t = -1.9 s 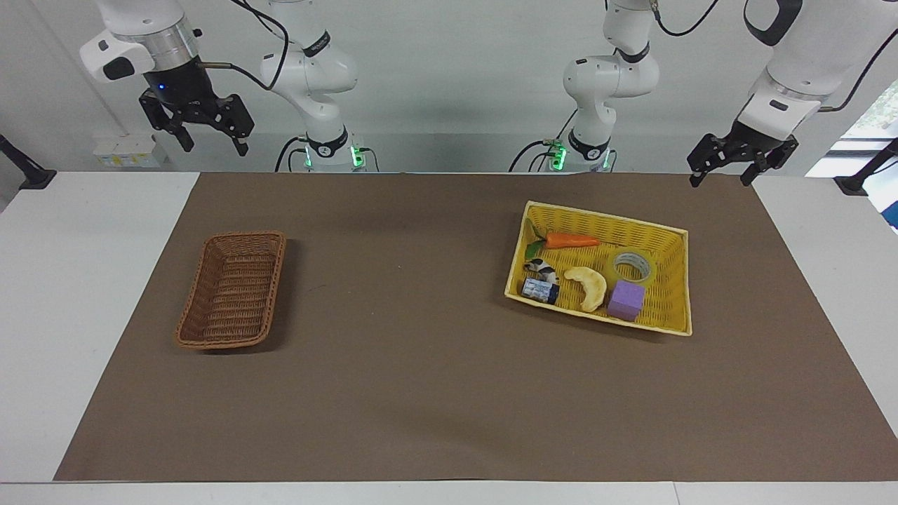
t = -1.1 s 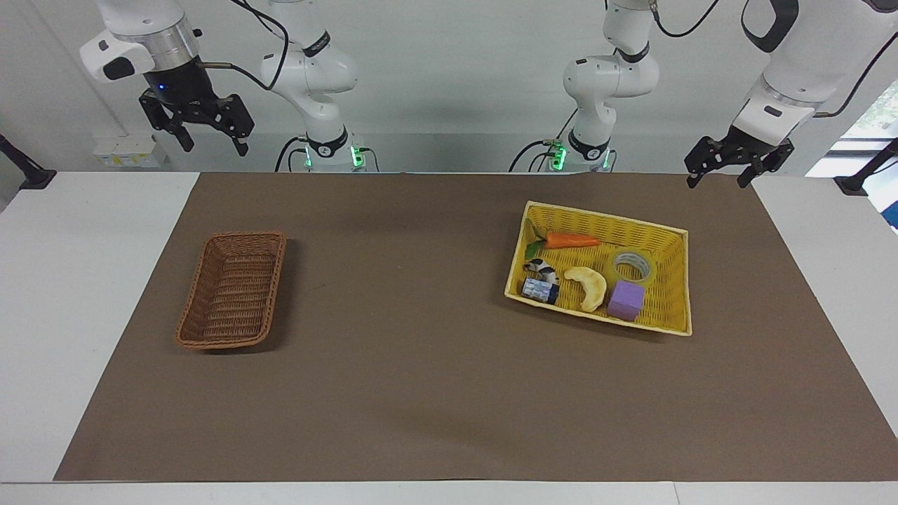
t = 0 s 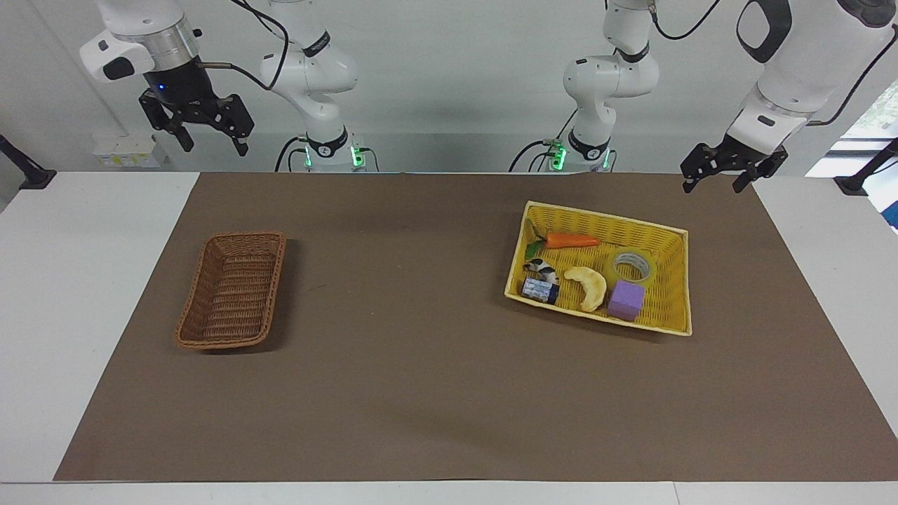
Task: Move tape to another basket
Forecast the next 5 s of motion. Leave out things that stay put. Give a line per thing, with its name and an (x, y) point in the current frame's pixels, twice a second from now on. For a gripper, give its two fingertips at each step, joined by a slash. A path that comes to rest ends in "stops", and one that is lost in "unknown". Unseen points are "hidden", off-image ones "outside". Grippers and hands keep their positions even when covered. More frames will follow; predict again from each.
yellow tape roll: (631, 268) (631, 268) (631, 268) (631, 268) (631, 268) (630, 270) (627, 268) (623, 268) (624, 264) (544, 256) (471, 236)
robot's left gripper: (690, 189)/(736, 189) (675, 206)/(720, 206) (646, 234)/(684, 237) (630, 254)/(656, 255) (627, 262)/(645, 263) (631, 271)/(645, 271) (628, 279)/(644, 278) (636, 273)/(644, 273) (642, 266)/(650, 265) (555, 258)/(563, 257) (481, 243)/(489, 243)
robot's right gripper: (192, 148)/(242, 152) (192, 148)/(242, 152) (192, 148)/(242, 152) (192, 148)/(242, 152) (192, 148)/(242, 152) (191, 148)/(242, 152) (191, 148)/(242, 152) (191, 148)/(242, 152) (206, 150)/(256, 151) (285, 158)/(333, 148) (337, 172)/(379, 158)

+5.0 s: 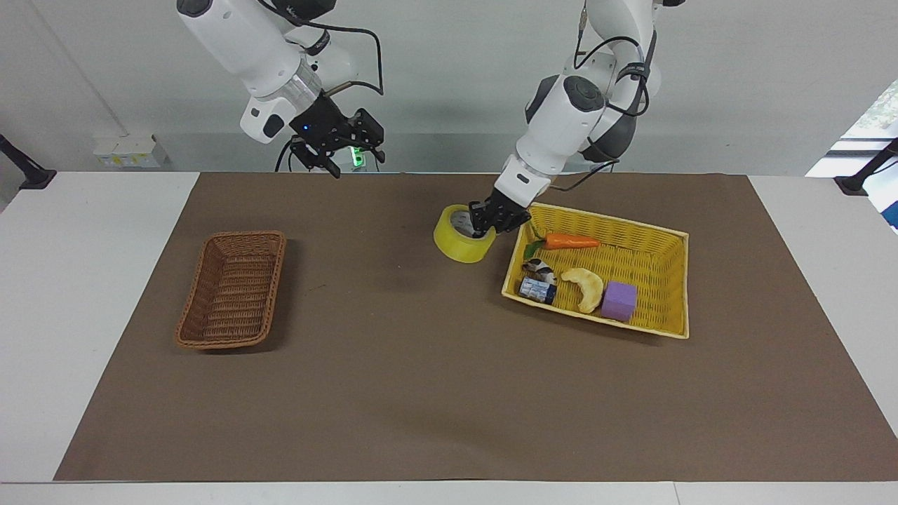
yellow tape roll: (464, 234) (419, 209) (400, 187) (390, 177) (381, 171) (347, 170) (273, 184) (233, 222) (231, 266) (233, 277) (239, 279)
robot's left gripper: (476, 241)/(484, 242) (429, 220)/(438, 221) (411, 196)/(419, 199) (401, 188)/(410, 192) (430, 156)/(465, 172) (524, 197)/(557, 199) (621, 218)/(662, 215) (671, 213)/(718, 212) (671, 213)/(719, 213) (676, 214)/(723, 213) (670, 208)/(718, 208)
robot's right gripper: (341, 174)/(382, 159) (361, 181)/(400, 166) (358, 182)/(396, 166) (366, 174)/(388, 165) (356, 179)/(373, 173) (334, 179)/(338, 178) (253, 181)/(256, 180) (223, 241)/(225, 241) (221, 275)/(223, 275) (230, 280)/(232, 280) (233, 281)/(236, 281)

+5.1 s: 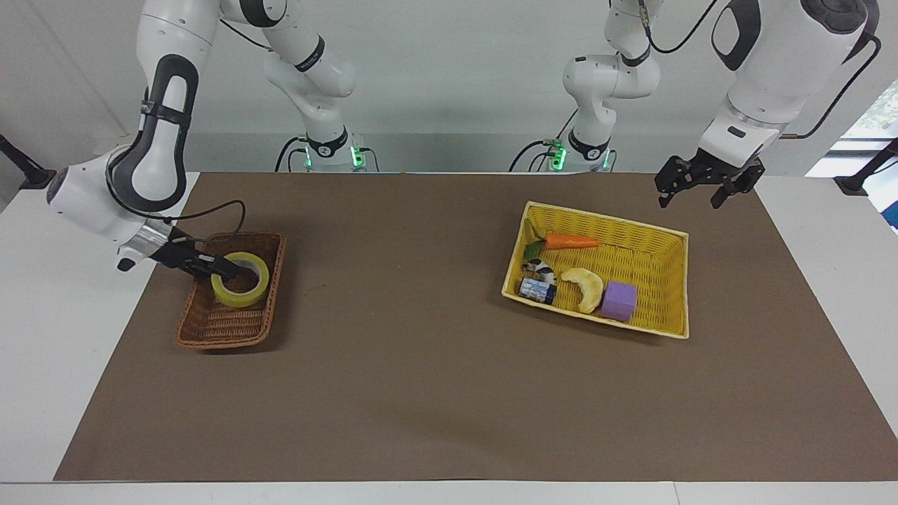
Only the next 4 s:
robot's left gripper: (666, 204)/(714, 204) (669, 198)/(716, 198) (682, 199)/(728, 198) stops
robot's right gripper: (233, 282)/(237, 282) (220, 281)/(241, 280) (193, 284)/(228, 283) (209, 270)/(251, 276) (231, 216)/(275, 224) (186, 149)/(235, 157) (197, 153)/(247, 160) (196, 148)/(247, 152) (196, 148)/(247, 151)

